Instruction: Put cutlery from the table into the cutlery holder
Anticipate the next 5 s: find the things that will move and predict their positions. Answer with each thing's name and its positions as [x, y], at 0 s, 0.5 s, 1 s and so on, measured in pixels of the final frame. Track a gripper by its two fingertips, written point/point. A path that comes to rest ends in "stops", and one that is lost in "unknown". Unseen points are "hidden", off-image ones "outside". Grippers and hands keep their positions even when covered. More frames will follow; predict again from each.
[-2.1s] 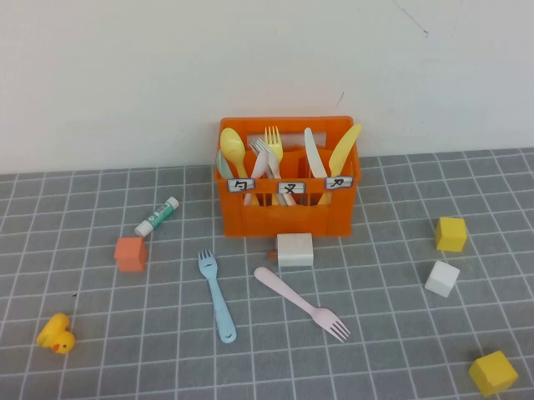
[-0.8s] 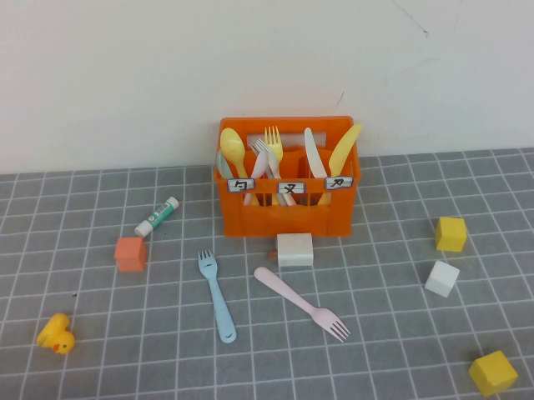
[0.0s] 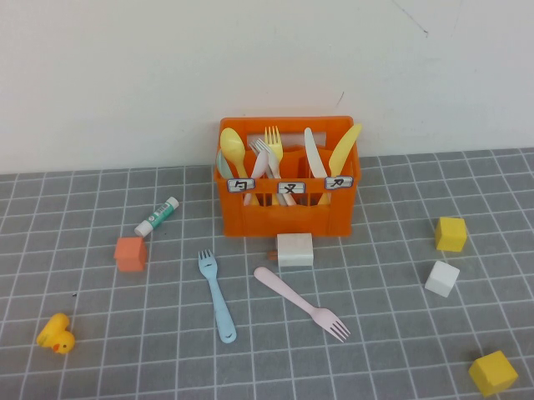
robot's left gripper: outside outside outside outside outside outside outside outside [53, 346]/[53, 346] [119, 258]/[119, 258] [213, 249]/[213, 249]

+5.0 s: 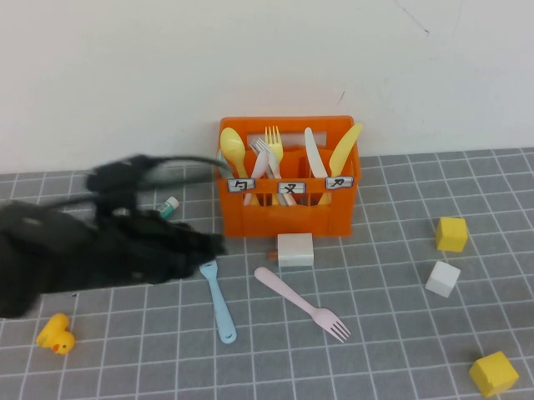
light blue fork: [217, 296] [217, 296] [217, 296] [217, 296] [217, 296] [200, 300] [199, 300] [201, 299] [203, 299] [206, 296] [188, 291]
robot's left gripper: [213, 249]/[213, 249] [229, 285]/[229, 285] [203, 309]/[204, 309] [203, 287]/[234, 285] [203, 313]/[234, 314] [172, 316]/[203, 323] [191, 316]/[220, 319] [194, 315]/[222, 316] [190, 315]/[214, 316] [199, 319]/[211, 319] [173, 320]/[185, 322]

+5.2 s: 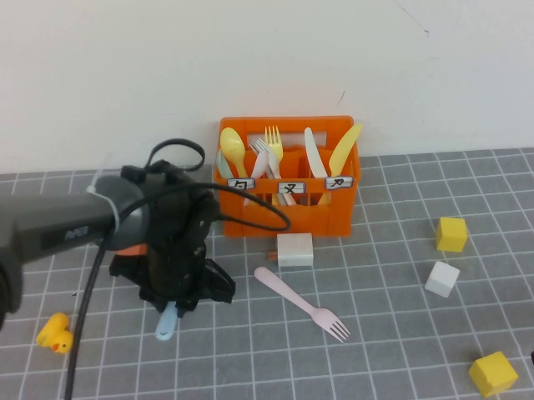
light blue fork: [181, 288] [167, 235] [162, 152] [224, 114] [285, 76] [283, 85] [277, 100] [282, 128] [287, 158] [290, 170] [290, 170]
robot's left gripper: [167, 307]/[180, 310] [158, 269]/[172, 271] [148, 176]/[164, 177] [234, 88]/[249, 90] [279, 113]/[292, 116] [280, 115]/[292, 117] [279, 127]/[290, 128] [281, 142]/[292, 144] [281, 151]/[305, 156] [293, 103]/[297, 105] [154, 97]/[154, 97]

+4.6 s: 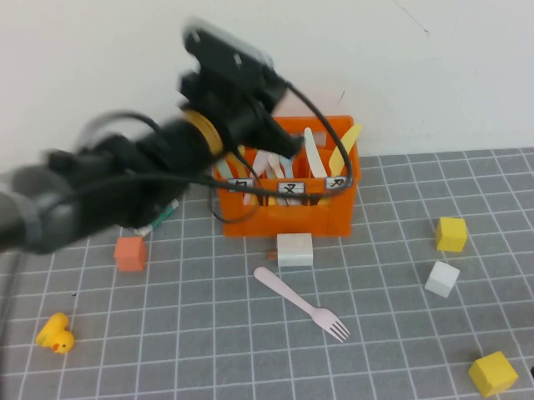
pink fork: [303, 305] [303, 305] [303, 305] [303, 305] [303, 305] [303, 305] [303, 305] [293, 321] [289, 347] [285, 374] [279, 323]
robot's left gripper: [281, 87]/[282, 87] [130, 125]/[130, 125] [47, 296]/[48, 296] [23, 336]/[23, 336] [18, 334]/[18, 334] [17, 336]/[18, 337] [20, 336]/[20, 336] [20, 334]/[20, 334] stops
robot's right gripper: outside outside outside [502, 180]/[502, 180] [321, 277]/[321, 277] [274, 264]/[274, 264] [281, 275]/[281, 275] [282, 306]/[282, 306] [317, 366]/[317, 366] outside [335, 336]/[335, 336]

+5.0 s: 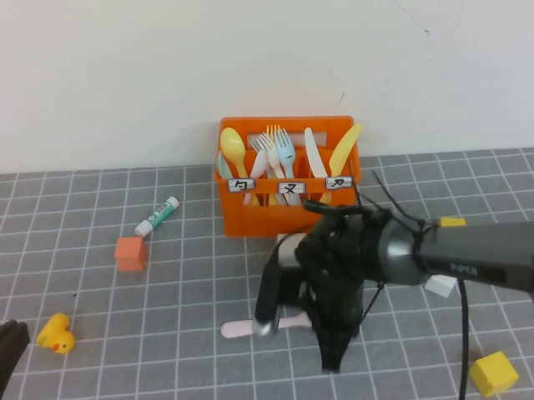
pink fork: [279, 323] [275, 308] [275, 308] [294, 325] [317, 337] [326, 340] [327, 340] [331, 342] [335, 343] [347, 345] [348, 347]
robot's right gripper: [335, 336]/[335, 336] [292, 300]/[292, 300] [237, 307]/[237, 307] [249, 332]/[249, 332] [326, 338]/[326, 338] [342, 295]/[342, 295] [337, 361]/[337, 361] [322, 359]/[353, 341] [326, 366]/[355, 341] [347, 380]/[371, 349] [340, 394]/[364, 363]

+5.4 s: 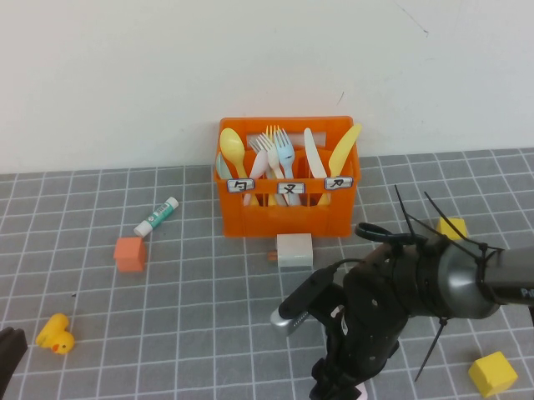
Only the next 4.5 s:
pink fork: [347, 349] [308, 283] [270, 216] [231, 150] [268, 108] [295, 81] [284, 111] [279, 143] [274, 171] [274, 171]
robot's right gripper: [332, 398]/[356, 368] [339, 387]/[347, 374] [317, 341]/[326, 328] [253, 191]/[264, 177] [291, 95]/[308, 90] [285, 109]/[301, 104] [285, 148]/[299, 145] [281, 158]/[294, 154] [276, 146]/[306, 139] outside

